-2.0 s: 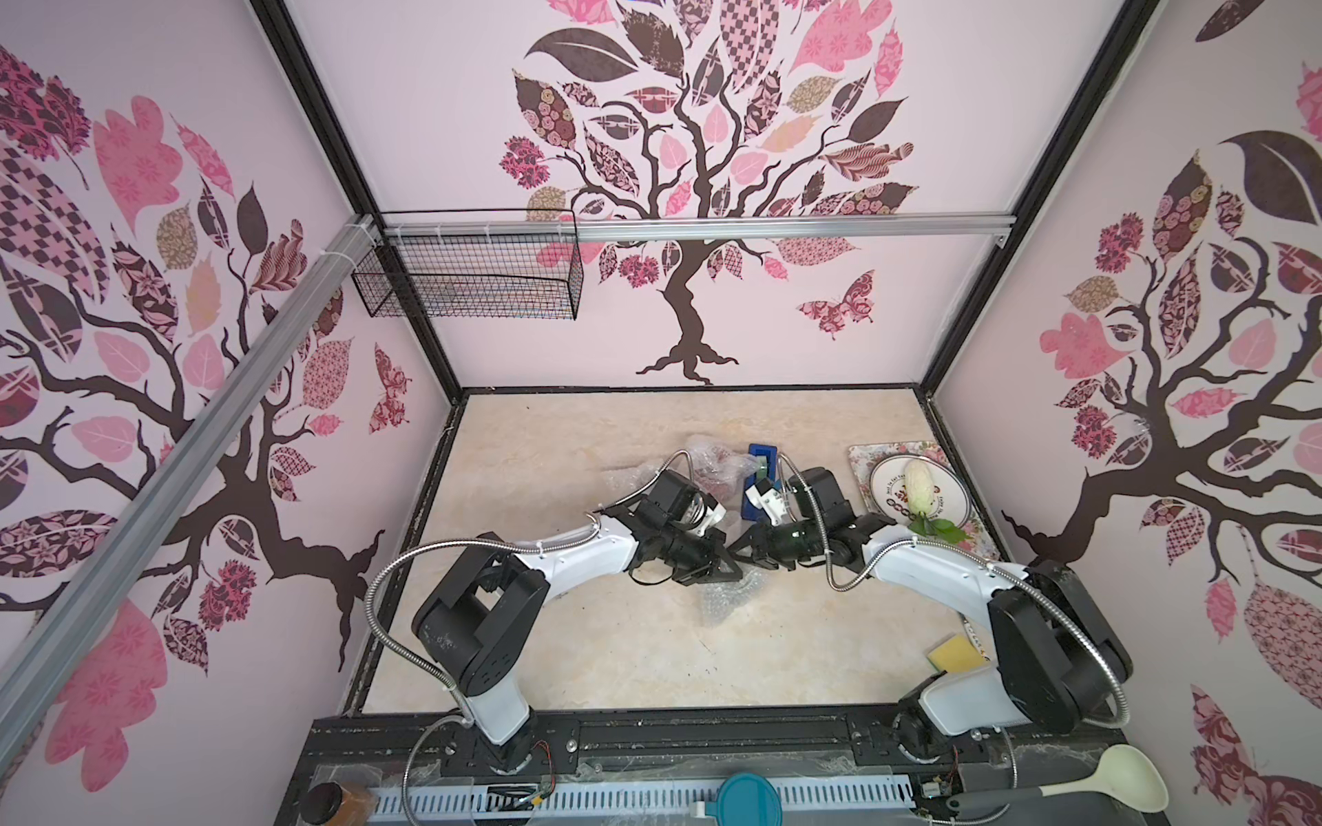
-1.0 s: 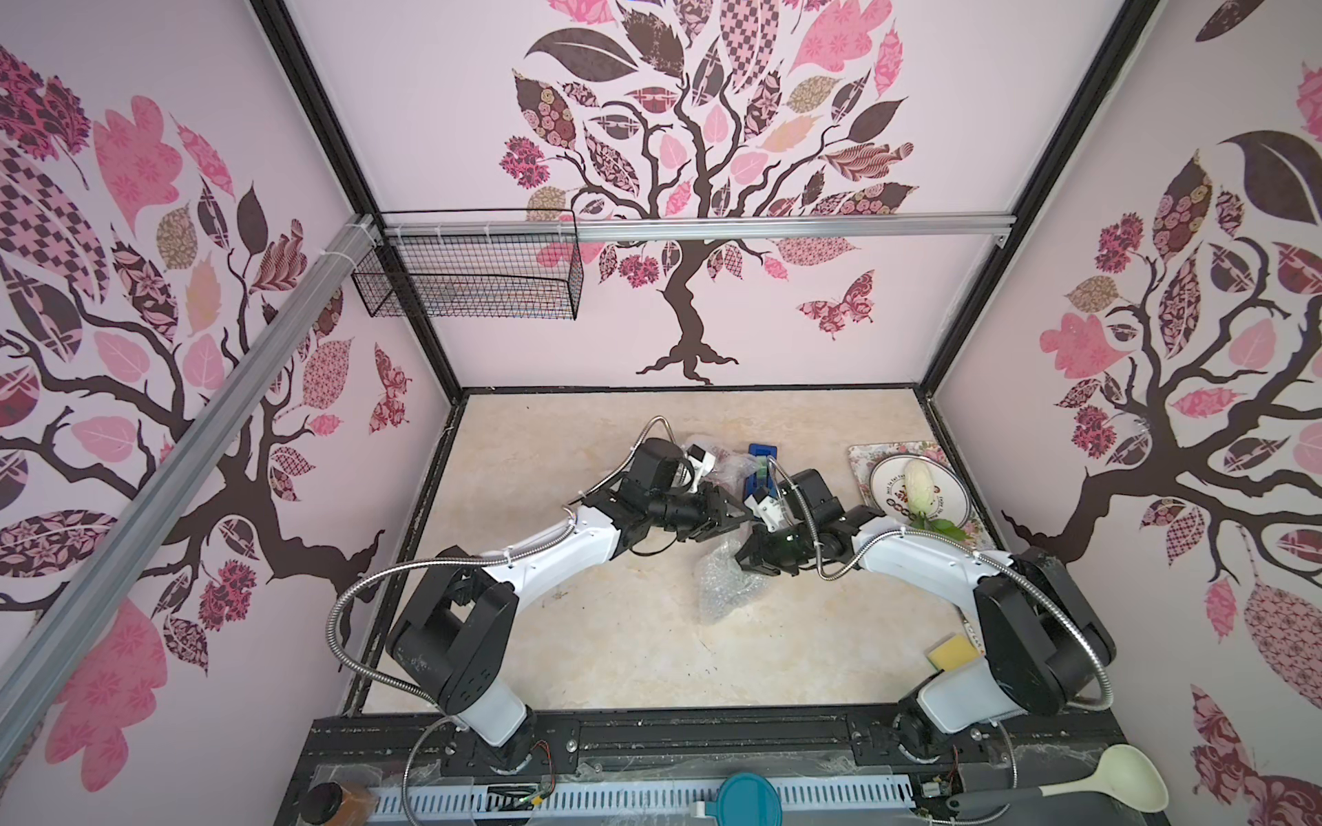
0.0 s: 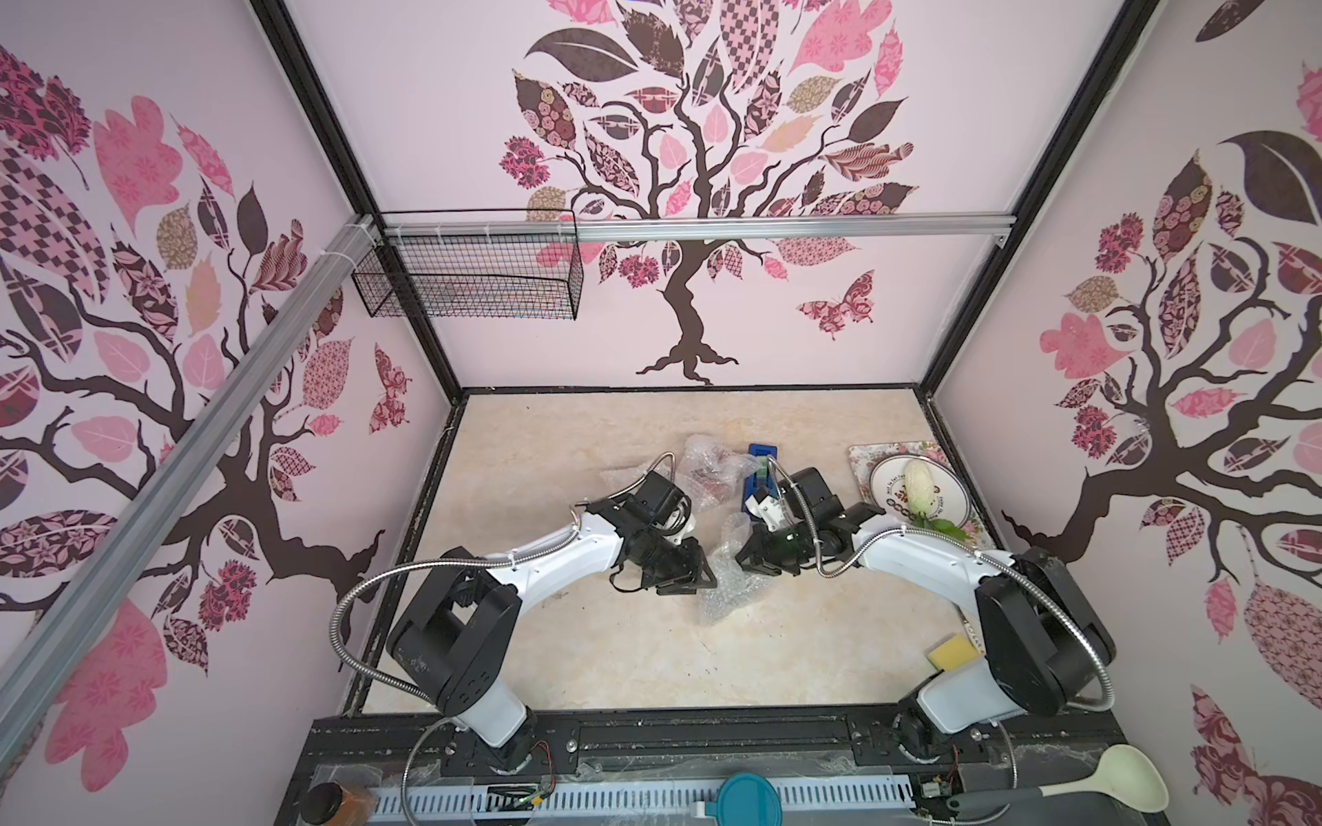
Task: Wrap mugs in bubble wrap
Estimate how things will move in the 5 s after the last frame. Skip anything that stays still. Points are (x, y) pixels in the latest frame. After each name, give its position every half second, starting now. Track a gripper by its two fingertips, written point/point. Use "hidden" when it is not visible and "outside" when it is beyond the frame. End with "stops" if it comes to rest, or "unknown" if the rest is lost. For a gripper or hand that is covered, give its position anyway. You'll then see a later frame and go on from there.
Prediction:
bubble-wrapped mug: (729, 580) (731, 580) (733, 579) (733, 578) (733, 578) (714, 575) (691, 570) (667, 566) (648, 584) stops
left gripper: (715, 589)/(717, 580) (721, 582)/(723, 576) (719, 582)/(723, 574) (720, 581)/(725, 574) (721, 579)/(725, 572) (705, 578)/(710, 570) (685, 577)/(692, 568) (665, 576)/(673, 566) (640, 592)/(648, 580) stops
right gripper: (742, 568)/(735, 558) (731, 555)/(725, 549) (745, 549)/(741, 541) (746, 562)/(740, 555) (752, 558)/(748, 551) (761, 532)/(758, 524) (770, 502)/(768, 492) (779, 473)/(779, 460) (771, 476)/(769, 467) (761, 486)/(759, 477) (757, 485)/(755, 477)

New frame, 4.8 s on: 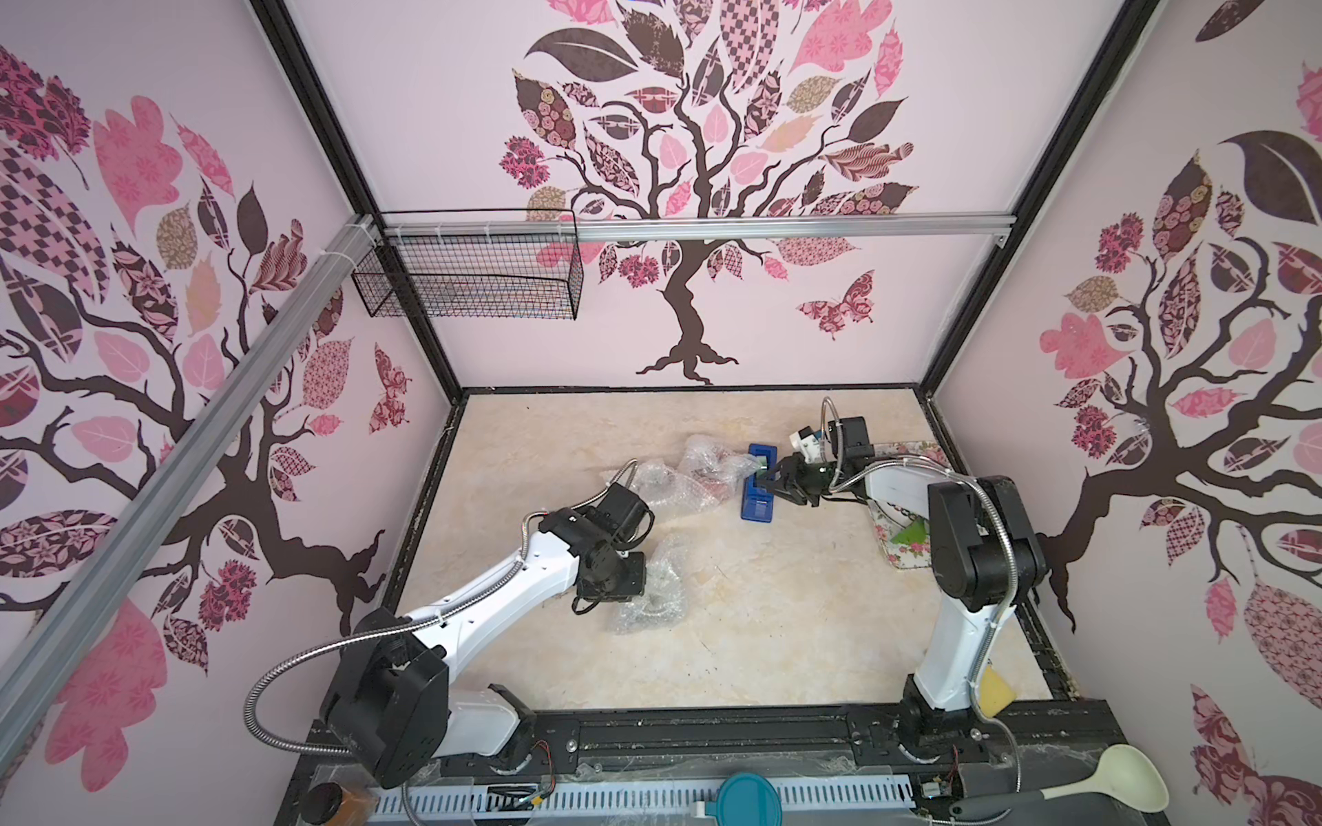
bubble-wrapped mug: (649, 593) (649, 593) (650, 594) (652, 596) (659, 595) (669, 593) (736, 569) (688, 564) (673, 572) stops
blue tape dispenser: (758, 481) (758, 481) (760, 486) (761, 493) (762, 497) (762, 500) (763, 500) (764, 504) (762, 510) (758, 516) (748, 512)
left gripper: (636, 599)/(644, 586) (636, 599)/(644, 586) (637, 600)/(645, 587) (638, 601)/(646, 588) (644, 600)/(651, 588) (653, 599)/(659, 586) (712, 574)/(718, 564) (675, 564)/(684, 553) (665, 572)/(673, 562) stops
right gripper: (756, 483)/(754, 475) (758, 487)/(756, 479) (760, 480)/(758, 472) (761, 470)/(759, 462) (762, 466)/(760, 458) (762, 465)/(760, 458) (764, 468)/(762, 462) (762, 496)/(762, 489) (756, 527)/(756, 520) (752, 545)/(752, 539) (744, 545)/(744, 539)

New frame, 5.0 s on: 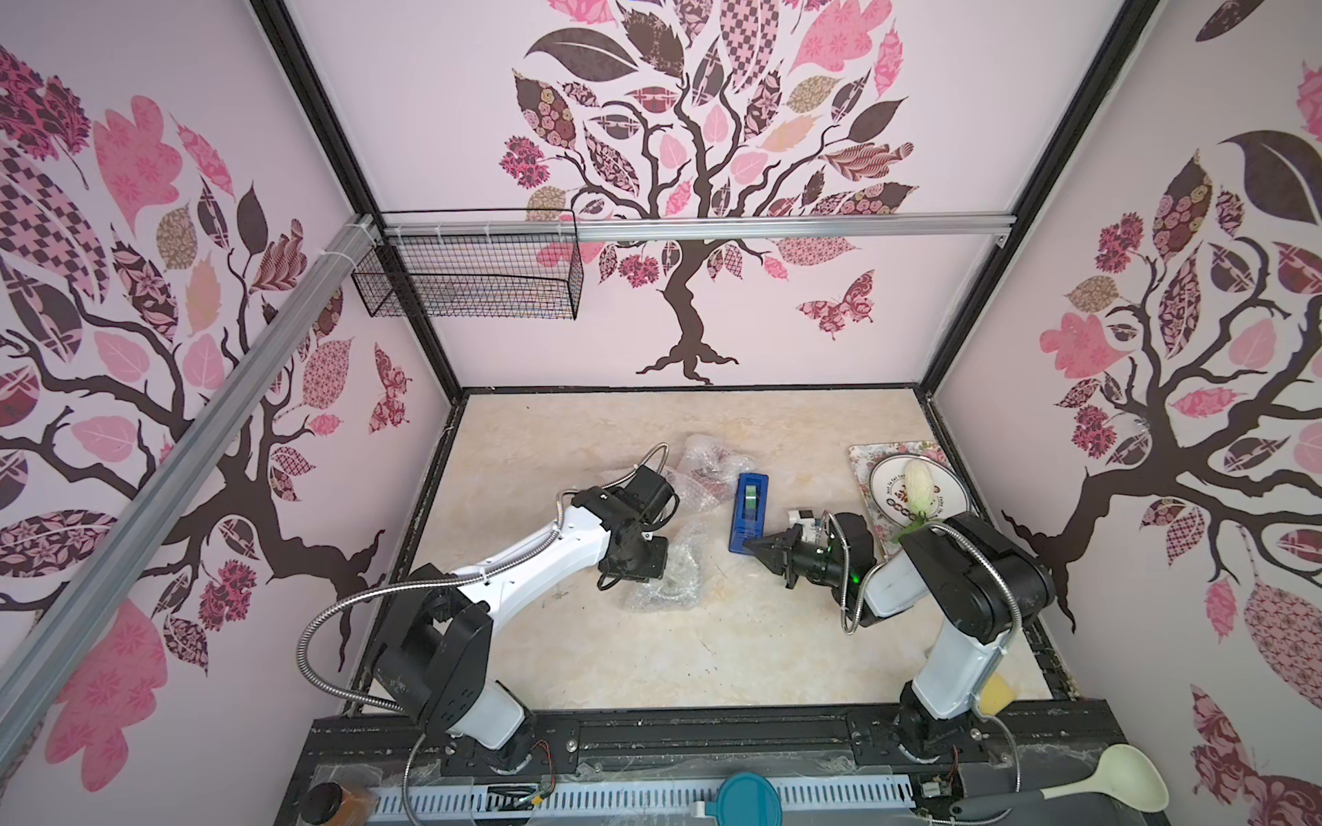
left gripper: (657, 578)/(665, 568) (657, 578)/(665, 568) (657, 578)/(665, 568) (657, 579)/(665, 569) (657, 580)/(665, 570) (655, 582)/(663, 572) (660, 576)/(668, 566) (665, 571)/(672, 560) (671, 570)/(677, 559) (678, 589)/(684, 576) (679, 594)/(685, 583)
right gripper: (744, 545)/(744, 539) (721, 538)/(721, 533) (699, 536)/(699, 532) (681, 553)/(681, 548) (663, 570)/(663, 564) stops

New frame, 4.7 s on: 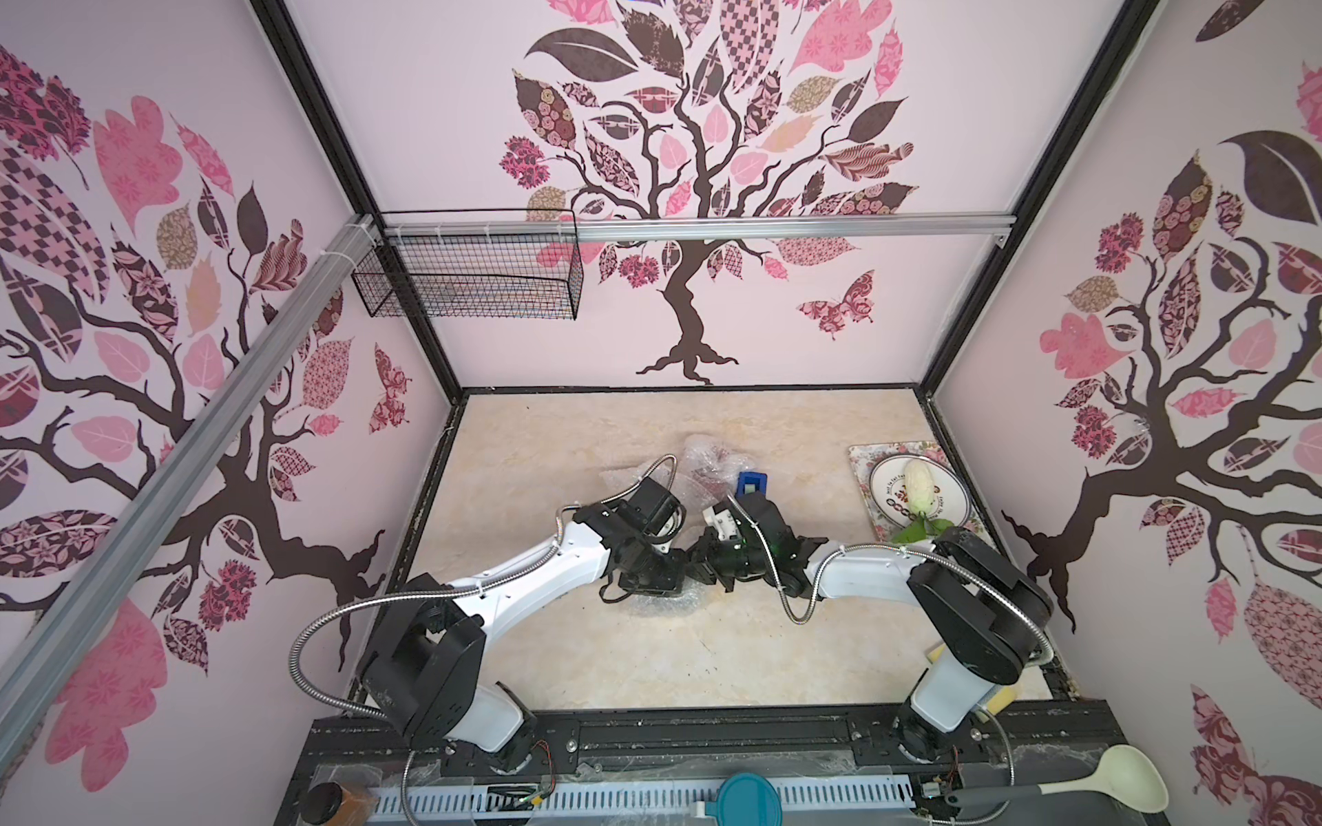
left gripper: (678, 593)/(684, 580) (680, 595)/(686, 584) (666, 584)/(672, 574) (670, 554)/(676, 544) (675, 554)/(681, 544) (675, 557)/(682, 547) (667, 562)/(673, 551) (665, 564)/(671, 553) (657, 558)/(665, 547) (644, 541)/(650, 530) (631, 530)/(636, 518)

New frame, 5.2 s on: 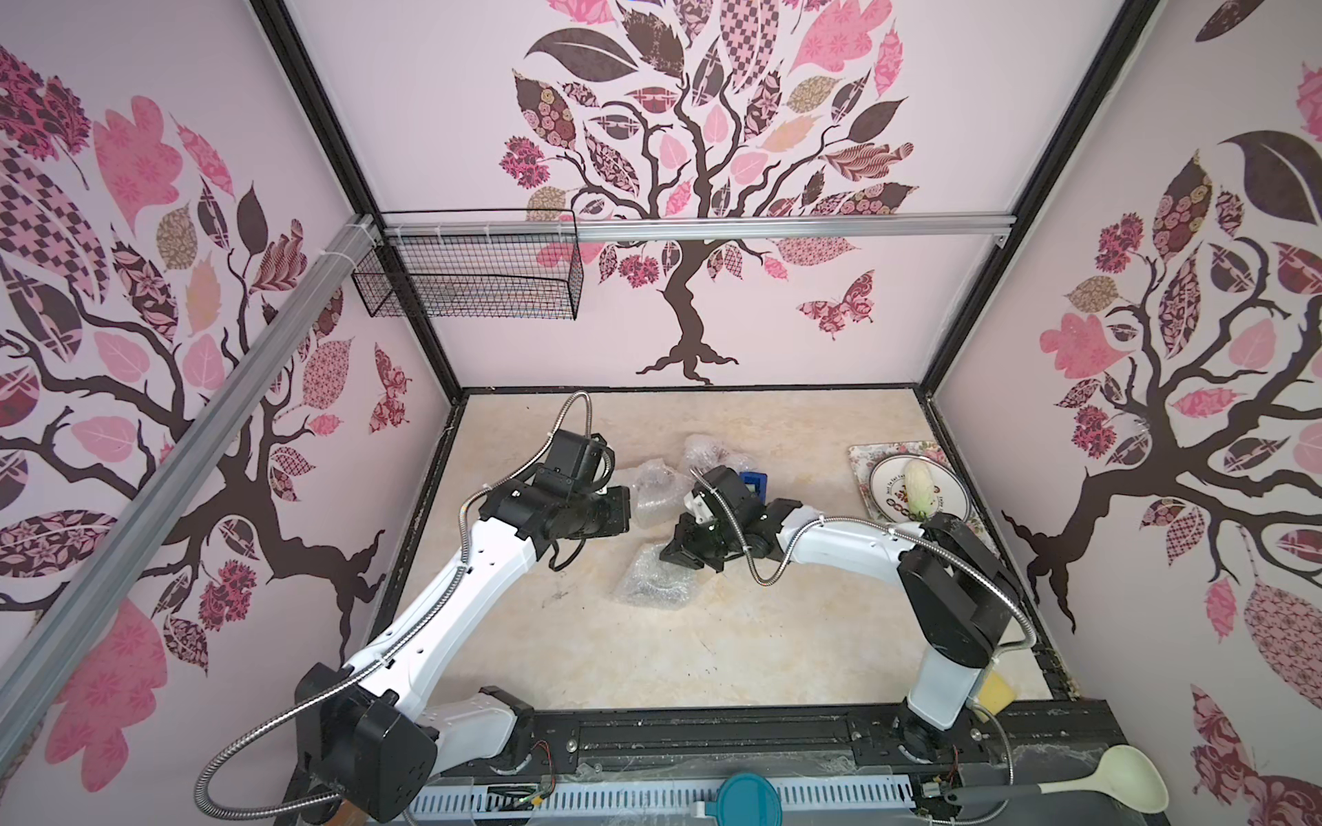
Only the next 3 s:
left gripper: (626, 533)/(630, 520) (622, 547)/(626, 535) (591, 537)/(593, 525) (554, 529)/(548, 504) (544, 526)/(535, 490) (554, 526)/(546, 487) (559, 525)/(551, 485)
right gripper: (661, 560)/(659, 553) (663, 555)/(661, 549) (682, 522)/(678, 516) (802, 524)/(806, 503) (858, 528)/(866, 496) (847, 528)/(856, 493) (840, 523)/(850, 488)

